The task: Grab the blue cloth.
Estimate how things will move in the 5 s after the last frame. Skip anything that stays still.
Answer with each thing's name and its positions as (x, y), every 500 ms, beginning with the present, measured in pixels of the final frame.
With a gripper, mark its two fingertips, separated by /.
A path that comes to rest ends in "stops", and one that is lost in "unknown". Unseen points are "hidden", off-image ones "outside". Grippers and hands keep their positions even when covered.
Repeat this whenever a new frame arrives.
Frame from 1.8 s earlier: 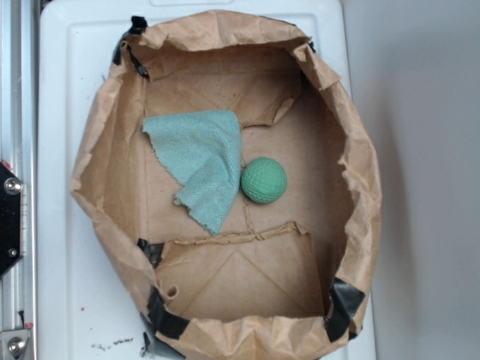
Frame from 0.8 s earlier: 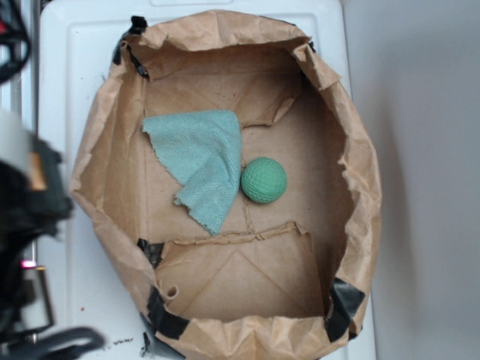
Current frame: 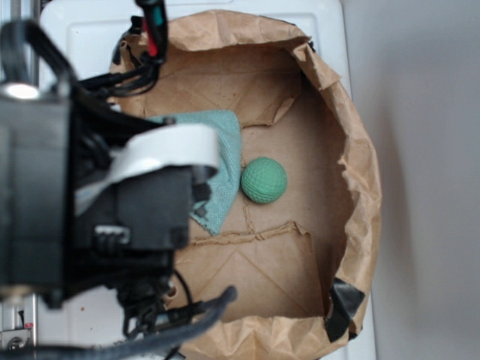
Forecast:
black robot gripper: (169, 146)/(154, 259) (166, 153)/(151, 262) (195, 157)/(184, 263) (225, 150)/(214, 255) (246, 145)/(234, 249) (252, 143)/(239, 245) (247, 141)/(234, 245) (241, 138)/(228, 244) (241, 137)/(226, 235) (240, 136)/(223, 227) (238, 135)/(219, 221)

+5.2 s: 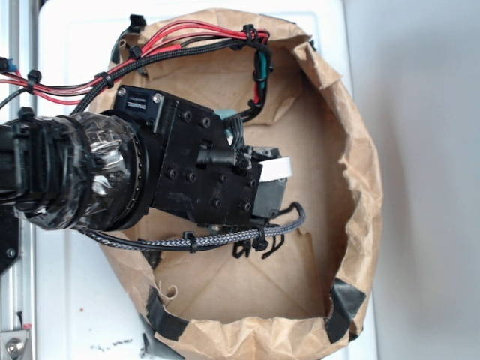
green ball: hidden (264, 180) (264, 180) (264, 180) (264, 180) (264, 180) (264, 180) (264, 180) (266, 177) (270, 168) (260, 155)
black robot gripper: (236, 135)/(217, 221) (217, 108)/(210, 197) (217, 101)/(227, 189) (203, 107)/(241, 177) (188, 116)/(248, 168) (181, 122)/(253, 164) (180, 122)/(253, 164) (171, 141)/(253, 168) (179, 151)/(258, 160) (184, 140)/(264, 148) (179, 131)/(246, 137)

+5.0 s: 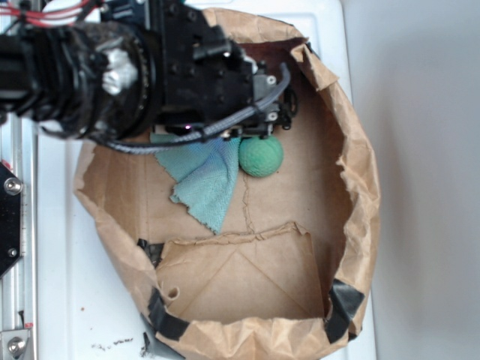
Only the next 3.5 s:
blue cloth: (198, 161) (197, 163) (197, 165) (197, 165) (193, 169) (177, 179) (160, 189) (164, 225)
green ball: (260, 155) (255, 161) (248, 168) (246, 171) (240, 175) (219, 178) (198, 182) hidden
black robot gripper: (179, 131)/(246, 137) (172, 133)/(235, 140) (195, 142)/(221, 146) (203, 146)/(218, 147) (199, 147)/(211, 149) (181, 148)/(194, 154) (163, 148)/(177, 159) (169, 199)/(182, 210)

